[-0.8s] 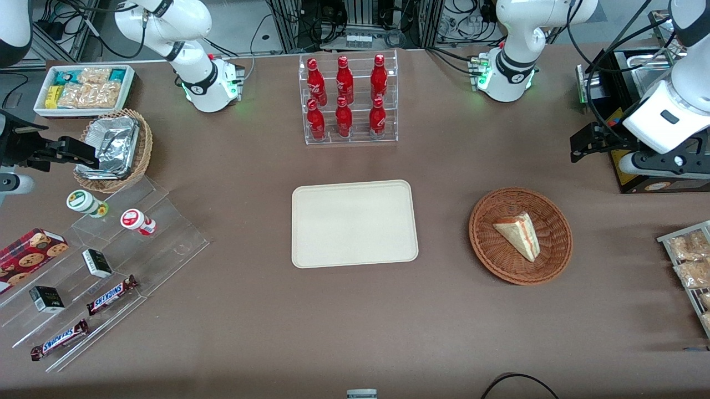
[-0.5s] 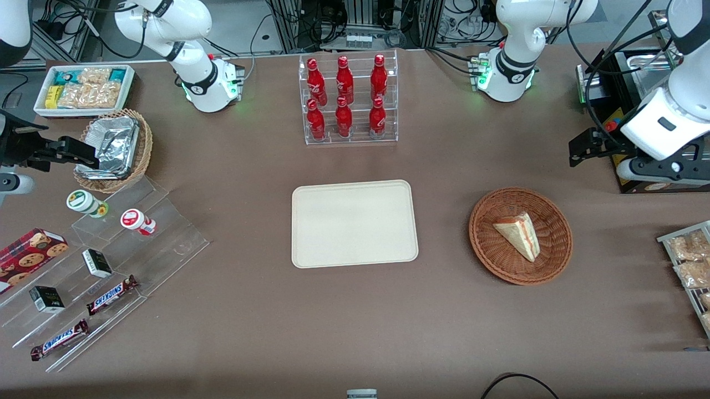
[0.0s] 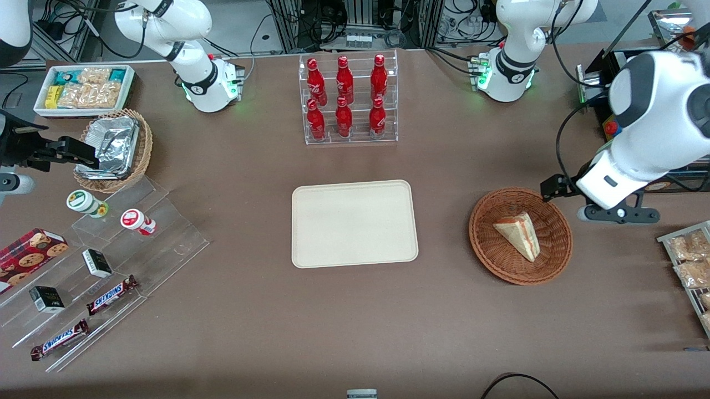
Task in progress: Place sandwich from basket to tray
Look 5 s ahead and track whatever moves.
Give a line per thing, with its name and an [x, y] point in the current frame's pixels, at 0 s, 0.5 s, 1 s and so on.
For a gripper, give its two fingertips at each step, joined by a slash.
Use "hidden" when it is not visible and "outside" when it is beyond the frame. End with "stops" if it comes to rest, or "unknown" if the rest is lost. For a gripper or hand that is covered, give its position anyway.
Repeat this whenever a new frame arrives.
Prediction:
triangular sandwich: [519, 235] [519, 235] [519, 235] [519, 235] [519, 235] [517, 233] [514, 231] [497, 229] [431, 226] [364, 223] [349, 223]
gripper: [547, 197]/[587, 199] [530, 218]/[562, 211] [524, 224]/[549, 209] [516, 224]/[540, 210] [510, 231]/[533, 217] [512, 230]/[523, 223] [517, 230]/[522, 227] [496, 214]/[501, 212] [401, 202]/[407, 201] [348, 203]/[353, 203] [342, 208]/[347, 209]

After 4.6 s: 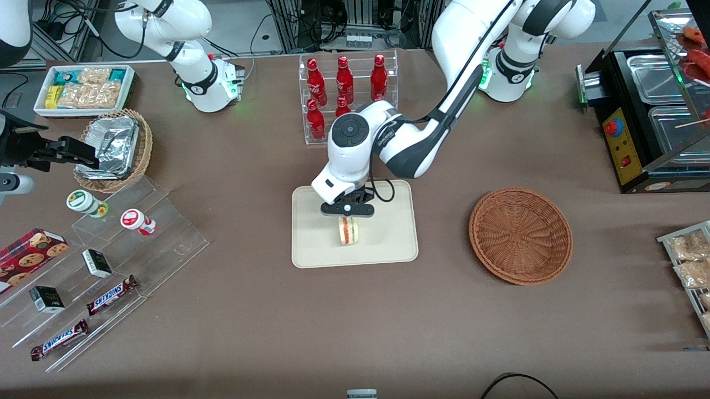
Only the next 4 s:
gripper: [346, 206]/[351, 206] [343, 209]/[348, 209] [347, 211]/[352, 211] [335, 212]/[358, 212] [364, 203]/[400, 197] [448, 188]/[489, 182] [523, 167]/[567, 166] [566, 157]/[611, 159] [589, 151]/[636, 154]

